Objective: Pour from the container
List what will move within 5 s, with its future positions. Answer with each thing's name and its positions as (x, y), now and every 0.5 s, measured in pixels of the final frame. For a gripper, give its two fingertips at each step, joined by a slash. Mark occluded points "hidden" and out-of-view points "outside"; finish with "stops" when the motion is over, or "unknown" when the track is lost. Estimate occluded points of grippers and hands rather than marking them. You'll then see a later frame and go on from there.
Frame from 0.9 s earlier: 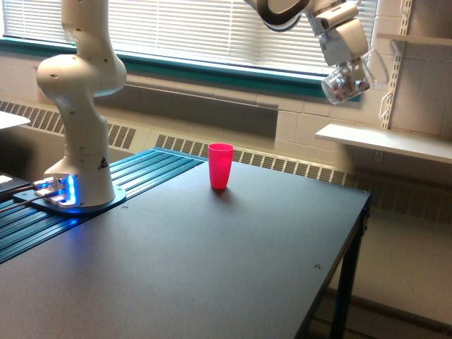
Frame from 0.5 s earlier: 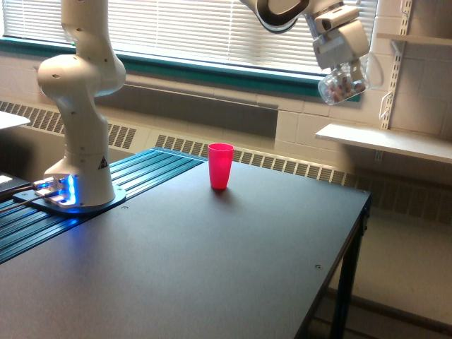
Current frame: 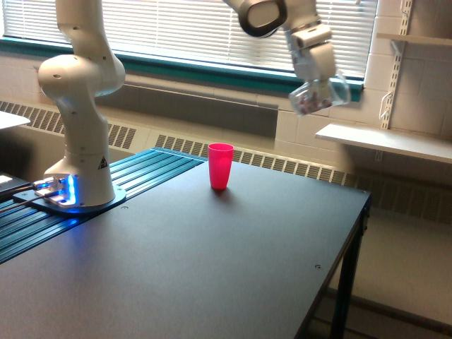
clear plastic cup with beads: (321, 94) (287, 95) (272, 92) (259, 94) (249, 93) (238, 98) (228, 103) (221, 107) (215, 113) (210, 118) (203, 122)
gripper: (320, 96)/(318, 96) (287, 98)/(286, 98) (271, 96)/(270, 95) (260, 98)/(259, 97) (250, 97)/(250, 97) (237, 102)/(237, 101) (229, 106)/(229, 106) (222, 110)/(221, 110) (215, 116)/(214, 116) (212, 120)/(211, 119) (204, 124)/(203, 123)

